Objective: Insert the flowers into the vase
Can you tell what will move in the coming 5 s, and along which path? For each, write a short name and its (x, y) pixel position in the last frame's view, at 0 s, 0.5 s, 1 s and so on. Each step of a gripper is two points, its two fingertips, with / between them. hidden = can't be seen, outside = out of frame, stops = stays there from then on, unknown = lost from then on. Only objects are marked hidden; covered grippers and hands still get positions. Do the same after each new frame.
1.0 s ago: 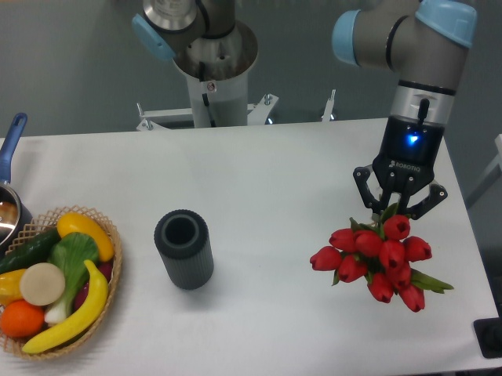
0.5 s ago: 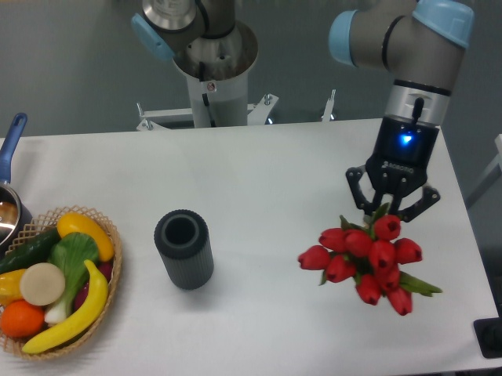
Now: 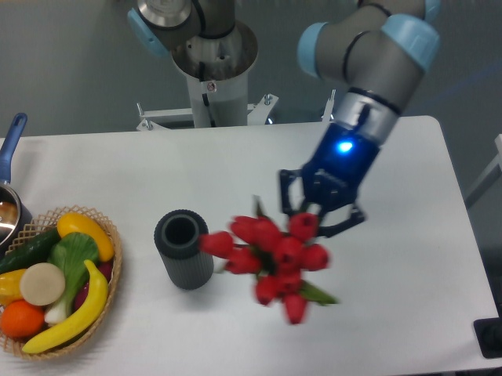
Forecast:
red tulip bouquet: (272, 258) (184, 218) (132, 194) (123, 196) (132, 209) (146, 217) (158, 223) (171, 234) (180, 228) stops
gripper: (296, 256)/(282, 248) (202, 245)/(191, 233) (159, 212)/(150, 200) (150, 218)/(142, 206) (157, 227)/(148, 214) (168, 232)/(159, 220) (178, 237)/(169, 225) (193, 246)/(169, 214) (219, 246)/(185, 208) (237, 233)/(201, 201) (264, 216)/(225, 191)

